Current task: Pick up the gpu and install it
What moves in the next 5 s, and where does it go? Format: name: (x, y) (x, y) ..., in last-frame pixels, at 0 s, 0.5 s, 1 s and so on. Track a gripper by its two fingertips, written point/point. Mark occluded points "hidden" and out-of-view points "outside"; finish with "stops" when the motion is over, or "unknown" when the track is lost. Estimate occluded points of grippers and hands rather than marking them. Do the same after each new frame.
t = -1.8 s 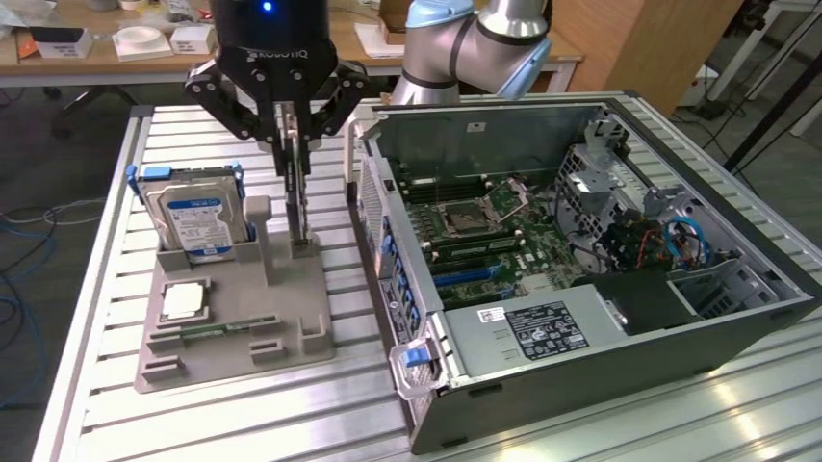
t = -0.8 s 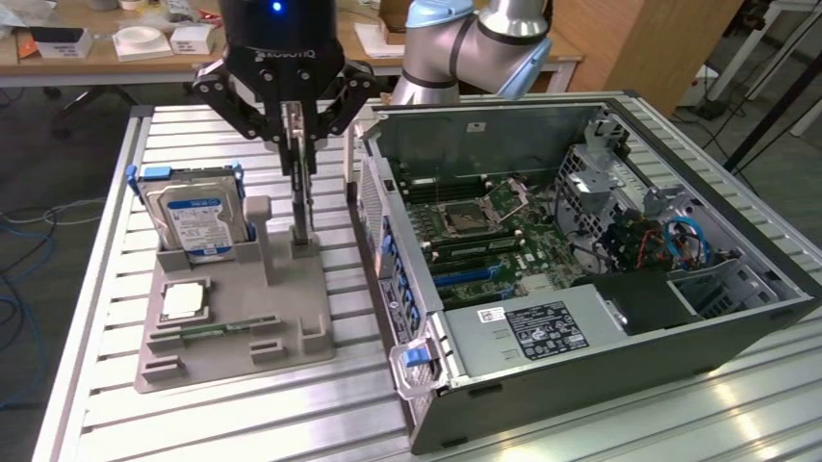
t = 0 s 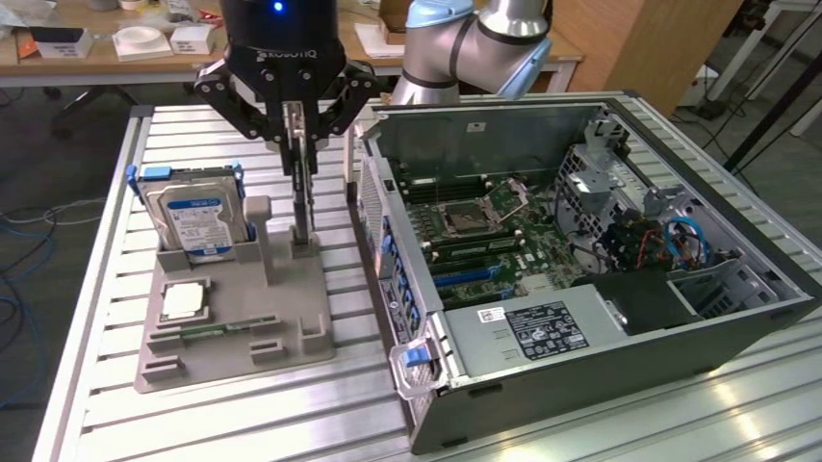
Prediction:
graphics card: (302, 177) (307, 177) (311, 176) (316, 176) (323, 175) (329, 174) (333, 173) (335, 173) (338, 173) (342, 172) (346, 172)
gripper: (310, 171)/(291, 172) (311, 171)/(293, 172) (315, 171)/(297, 172) (324, 170)/(306, 171) (332, 169)/(314, 170) (337, 169)/(319, 170) (340, 168)/(323, 169) (343, 168)/(326, 169) (346, 168)/(328, 169) stops

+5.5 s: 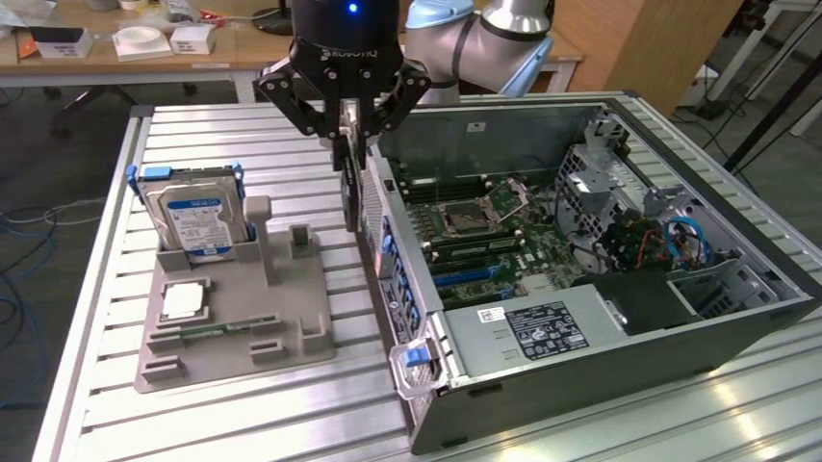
graphics card: (351, 172) (357, 171) (362, 171) (365, 171) (369, 170) (371, 169) (373, 169) (375, 169) (378, 168) (381, 168) (386, 167)
gripper: (357, 167)/(340, 168) (363, 166)/(346, 167) (367, 166)/(350, 167) (370, 166)/(353, 167) (372, 165)/(355, 166) (374, 165)/(357, 166) (376, 165)/(359, 166) (378, 165)/(362, 166) (381, 165)/(364, 166) (384, 164)/(367, 165) (389, 164)/(372, 165)

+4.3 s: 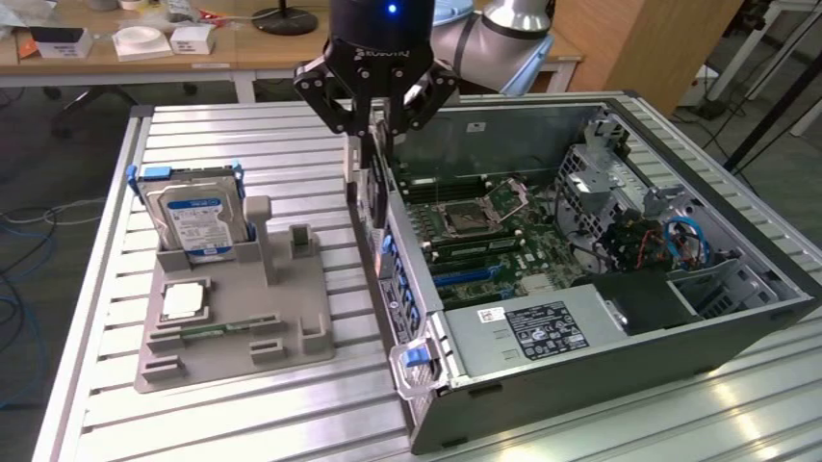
graphics card: (379, 168) (384, 168) (389, 167) (395, 166) (403, 165) (413, 165) (423, 164) (434, 163) (445, 162) (452, 161) (459, 160)
gripper: (382, 164)/(366, 165) (387, 164)/(370, 165) (392, 164)/(375, 164) (398, 163)/(382, 164) (404, 162)/(388, 163) (415, 161)/(399, 162) (426, 160)/(410, 161) (435, 160)/(420, 160) (445, 159)/(430, 159) (453, 158)/(438, 159) (460, 157)/(445, 158)

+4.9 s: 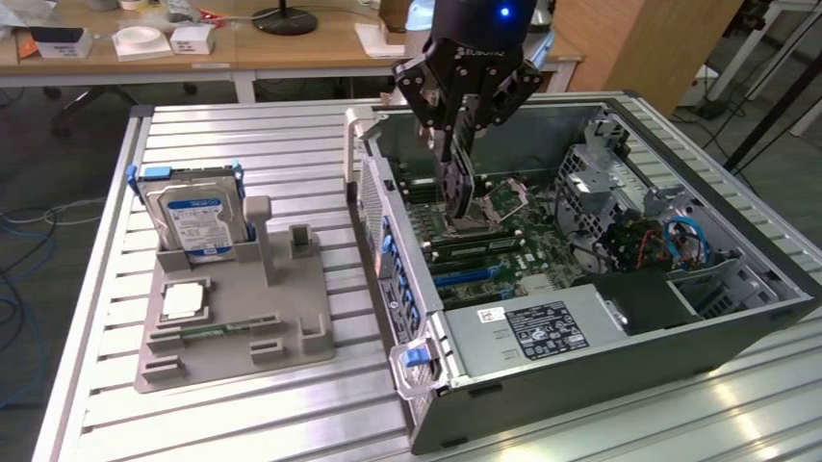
graphics card: (457, 160) (466, 160) (475, 159) (488, 157) (498, 156) (506, 155) (513, 154) (520, 154) (527, 153) (534, 152) (537, 151)
gripper: (459, 157)/(443, 158) (465, 157)/(450, 158) (476, 156)/(461, 157) (485, 155)/(470, 156) (498, 154)/(484, 154) (508, 153)/(494, 154) (518, 152)/(504, 153) (527, 151)/(513, 152) (537, 150)/(523, 151) stops

